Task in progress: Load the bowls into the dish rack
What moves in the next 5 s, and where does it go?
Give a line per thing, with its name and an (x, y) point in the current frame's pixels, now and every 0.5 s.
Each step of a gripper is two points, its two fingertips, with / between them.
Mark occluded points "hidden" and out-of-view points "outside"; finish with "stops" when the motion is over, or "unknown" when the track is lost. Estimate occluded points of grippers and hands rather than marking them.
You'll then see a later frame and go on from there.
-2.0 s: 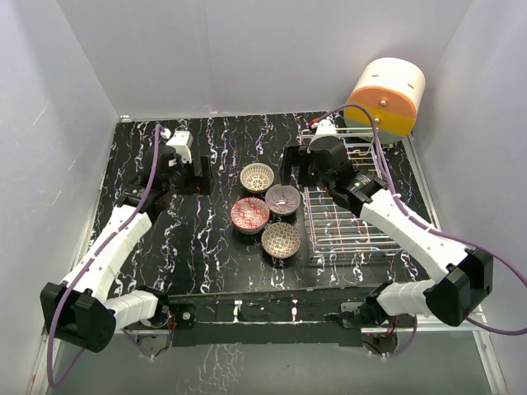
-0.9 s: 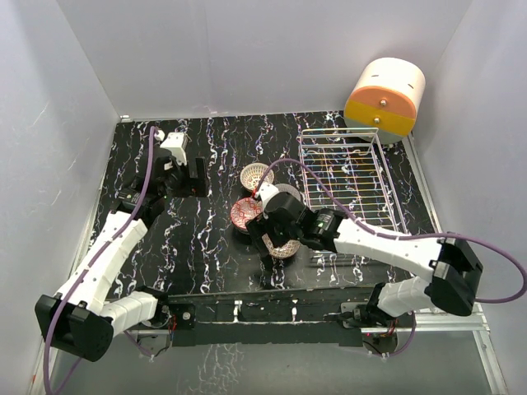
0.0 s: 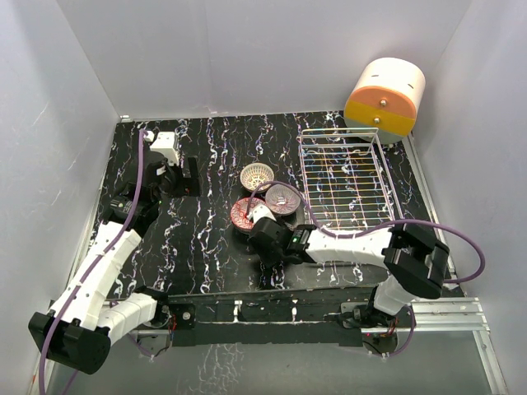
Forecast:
brown patterned bowl: (281, 240) (282, 237) hidden (298, 160) (310, 154) (318, 154) (321, 157) (322, 162) stops
right gripper: (268, 259)/(278, 254) (270, 256)/(275, 254) (269, 261)/(273, 258) (282, 195)/(286, 198) (302, 151)/(306, 156) (315, 147)/(319, 153) (319, 147)/(323, 154) stops

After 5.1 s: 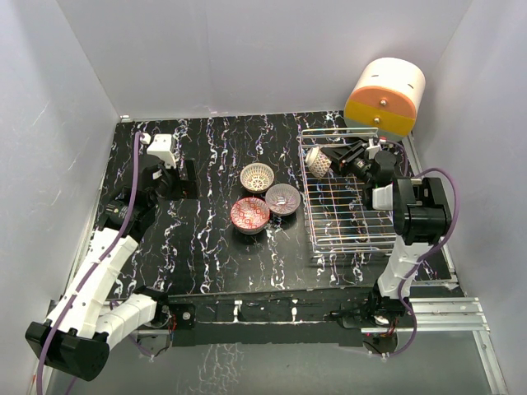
brown patterned bowl: (319, 162) (325, 164) (325, 167) (322, 170) (322, 170) (322, 170) (322, 170) (322, 170) (324, 170) (332, 168) (343, 164)
right gripper: (321, 149)/(324, 156) (331, 153)/(335, 164) (335, 160)/(342, 175) (343, 164)/(348, 180) (333, 155)/(347, 164) (318, 158)/(336, 160) (314, 161)/(331, 163) (310, 165)/(327, 166) (315, 165)/(327, 165) (324, 161)/(333, 162) (335, 156)/(344, 158)

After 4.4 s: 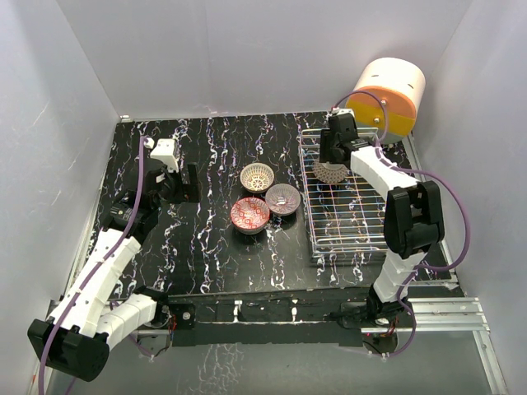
brown patterned bowl: (331, 169) (341, 164) (351, 160) (357, 157) (356, 156) hidden (356, 156) stops
left gripper: (149, 164)/(192, 165) (149, 164)/(192, 165) (150, 164)/(192, 165) (150, 164)/(193, 165) (150, 164)/(193, 165) (146, 163)/(190, 164) (131, 167)/(179, 163) (110, 174)/(160, 166) stops
right gripper: (323, 162)/(332, 163) (333, 157)/(343, 159) (344, 152)/(353, 154) (347, 147)/(360, 150) (340, 143)/(359, 147) (304, 159)/(324, 159) (267, 204)/(286, 198) (245, 230)/(263, 222) (244, 237)/(258, 230) (245, 236)/(256, 230) (248, 234)/(253, 230)

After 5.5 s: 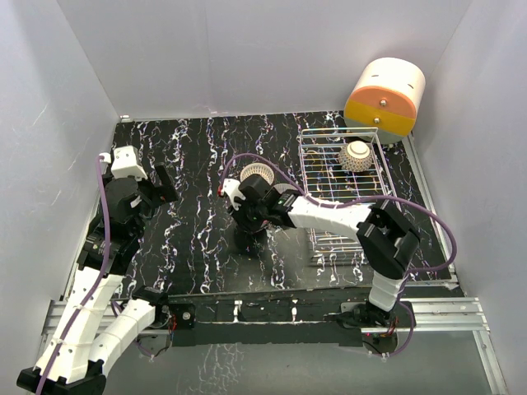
white bowl with red patterned interior: (249, 214) (249, 209) (246, 198) (303, 147) (318, 164) (319, 170) (322, 175) (324, 170) stops
right gripper: (248, 231)/(252, 229) (247, 230)/(251, 227) (245, 221)/(249, 219) (292, 148)/(296, 153) (312, 157)/(317, 163) (317, 159)/(321, 166) (323, 161)/(326, 168) (327, 156)/(330, 163) (329, 152)/(332, 160) (329, 153)/(332, 160) (329, 158)/(334, 168)

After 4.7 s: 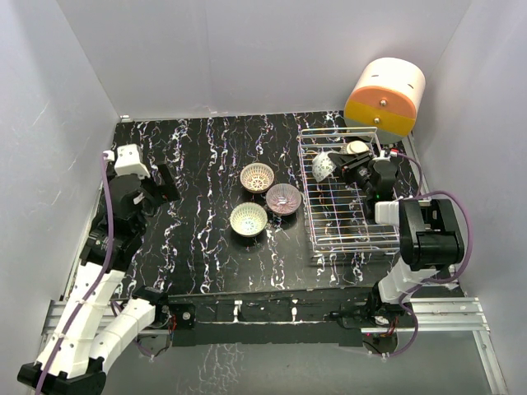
white bowl with red patterned interior: (324, 166) (326, 169) (328, 174) (329, 181) stops
left gripper: (112, 171)/(162, 165) (107, 175)/(159, 166) (103, 179)/(156, 168) (101, 181)/(154, 169) (101, 181)/(154, 170) (104, 179)/(157, 170) (107, 177)/(160, 170) (109, 175)/(161, 169) stops
right gripper: (329, 153)/(332, 161) (330, 161)/(336, 173) (331, 169)/(340, 185) (330, 178)/(344, 197) (327, 181)/(343, 198) (322, 180)/(339, 189) (318, 179)/(335, 180) (318, 179)/(334, 180) (318, 179)/(333, 179) (320, 178)/(331, 179) (321, 177)/(330, 178)

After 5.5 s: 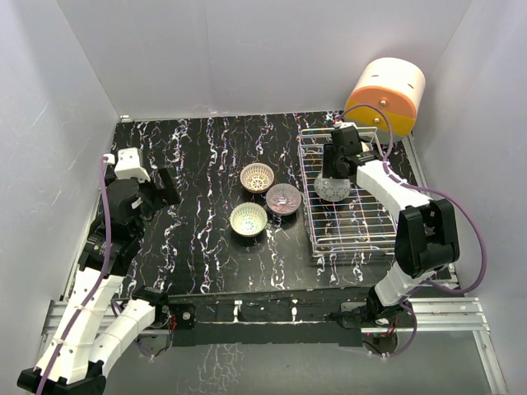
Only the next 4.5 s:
white bowl with red patterned interior: (332, 186) (351, 186) (360, 186) stops
left gripper: (110, 174)/(162, 169) (110, 174)/(162, 169) (111, 174)/(163, 169) (111, 175)/(163, 170) (112, 175)/(164, 170) (113, 174)/(165, 169) (105, 178)/(158, 170) (84, 189)/(141, 174) (83, 189)/(141, 174) (80, 191)/(138, 175)
right gripper: (325, 177)/(333, 178) (344, 176)/(353, 178) (354, 175)/(363, 177) (354, 174)/(367, 177) (344, 171)/(361, 174) (327, 166)/(345, 169) (258, 207)/(277, 200) (237, 236)/(255, 226) (238, 245)/(252, 235) (242, 243)/(250, 238)

